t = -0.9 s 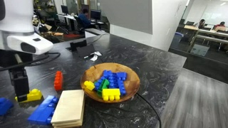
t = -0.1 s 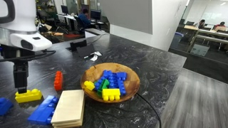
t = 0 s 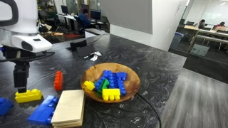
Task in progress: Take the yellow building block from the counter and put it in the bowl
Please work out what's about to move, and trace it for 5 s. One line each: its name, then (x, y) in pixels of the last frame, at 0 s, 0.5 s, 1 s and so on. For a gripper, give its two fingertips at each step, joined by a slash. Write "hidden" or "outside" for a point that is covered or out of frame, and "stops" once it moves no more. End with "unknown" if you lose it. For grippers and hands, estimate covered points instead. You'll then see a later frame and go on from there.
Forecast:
long yellow building block: (28, 96) (28, 96) (28, 96) (28, 96) (28, 97) (28, 98) (28, 98) (37, 82) (62, 70) (93, 72) (98, 77)
gripper: (23, 92)/(25, 78) (23, 90)/(27, 77) (23, 92)/(29, 79) (7, 98)/(18, 86) (13, 102)/(24, 89) (18, 106)/(26, 95) (23, 102)/(26, 97) (32, 86)/(33, 82) (60, 70)/(62, 67) (91, 77)/(92, 74) (96, 78)/(95, 72)

